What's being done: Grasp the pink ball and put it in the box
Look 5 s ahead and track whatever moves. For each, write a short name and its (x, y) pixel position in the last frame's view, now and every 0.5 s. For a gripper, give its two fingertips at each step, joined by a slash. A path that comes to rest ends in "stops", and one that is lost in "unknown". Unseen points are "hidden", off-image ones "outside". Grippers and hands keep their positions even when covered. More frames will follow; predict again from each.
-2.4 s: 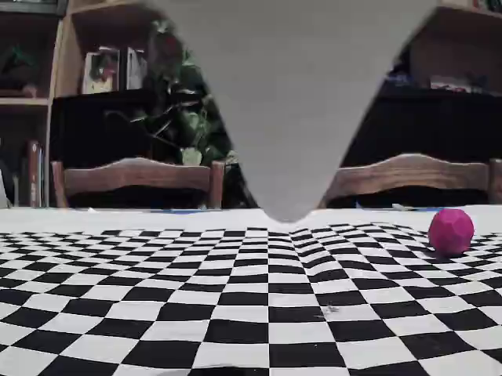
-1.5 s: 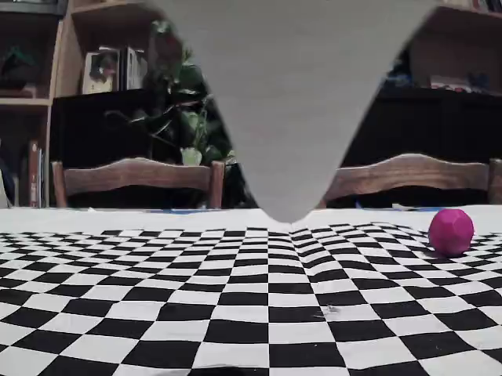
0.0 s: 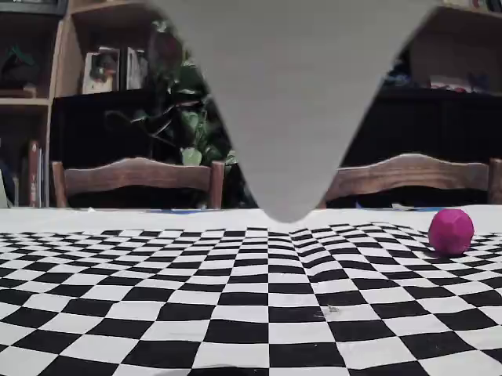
pink ball: (451, 232) (451, 232) (451, 232) (454, 232) (459, 231) (458, 231) (450, 232) (438, 232) (422, 233) (378, 233) (328, 234)
white robot gripper: (285, 211)/(287, 219) (285, 211)/(287, 219) (285, 211)/(287, 219) (285, 211)/(287, 219) (285, 211)/(287, 219) (284, 188)/(286, 194) (281, 129)/(283, 134) outside outside outside outside

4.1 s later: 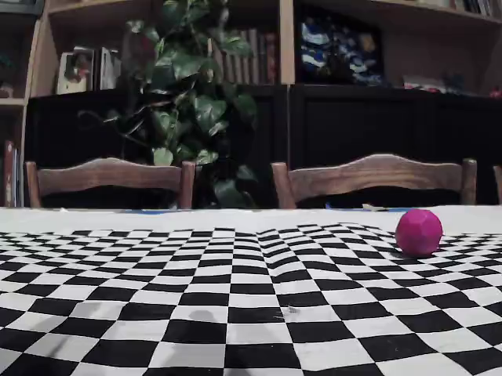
pink ball: (419, 233) (368, 233) (318, 234) (267, 235) (253, 235) (246, 235) (242, 235) stops
white robot gripper: outside outside outside outside outside outside (162, 40)/(308, 38) (161, 58)/(306, 58) (163, 77)/(303, 80) (171, 99)/(301, 104) (178, 119)/(299, 124)

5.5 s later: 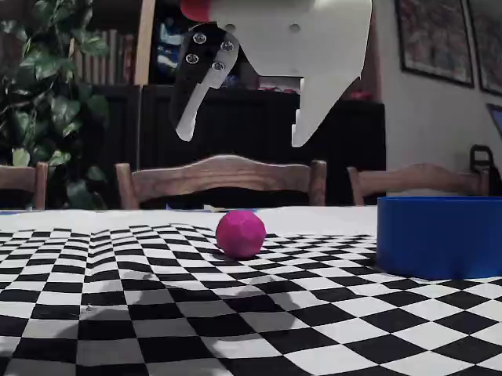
pink ball: (240, 234) (240, 234) (240, 234) (240, 234) (243, 234) (247, 234) (250, 233) (249, 233) (246, 233) (243, 233) (241, 233)
white robot gripper: (185, 139)/(296, 144) (190, 156)/(295, 162) (195, 174)/(293, 180) (200, 191)/(292, 197) (202, 197)/(291, 204) (203, 204)/(290, 210) (205, 210)/(289, 216) (205, 219)/(289, 224) (206, 222)/(289, 228) (207, 226)/(288, 232) (209, 230)/(288, 237)

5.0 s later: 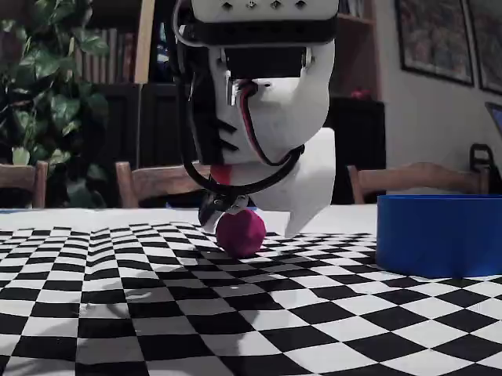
pink ball: (241, 233) (241, 233) (244, 233) (250, 233) (256, 233) (262, 228) (264, 205) (263, 170) (263, 135) (263, 116) (263, 101)
white robot gripper: (209, 230)/(288, 237) (208, 235)/(288, 241) (208, 238)/(289, 244) (208, 241)/(289, 247) (211, 243)/(289, 248) (228, 242)/(289, 245) (234, 221)/(290, 224) (234, 188)/(291, 191) (233, 155)/(292, 158) (232, 137)/(292, 140) (231, 123)/(292, 126)

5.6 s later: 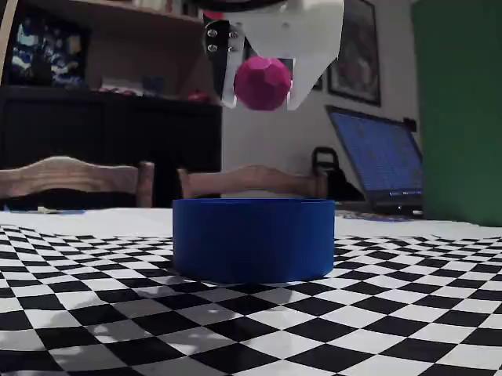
pink ball: (263, 83) (263, 132) (262, 142) (262, 152) (263, 157) (263, 162) hidden hidden hidden hidden hidden
white robot gripper: (230, 106)/(292, 109) (230, 154)/(293, 157) (229, 163)/(293, 167) (229, 172)/(293, 176) (230, 178)/(293, 182) (230, 183)/(293, 187) (224, 167)/(292, 175) (213, 136)/(290, 153) (205, 112)/(288, 136) outside outside

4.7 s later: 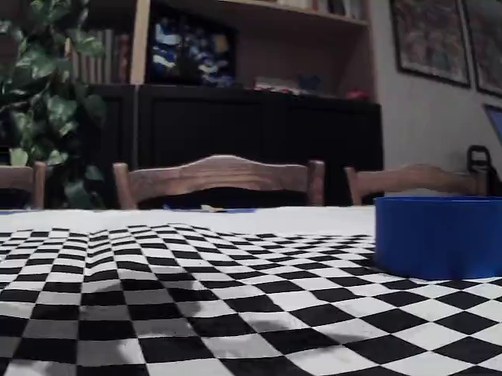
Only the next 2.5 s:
white robot gripper: outside outside (285, 63)/(288, 68) (287, 98)/(289, 104) (290, 157)/(292, 164) (293, 216)/(294, 223)

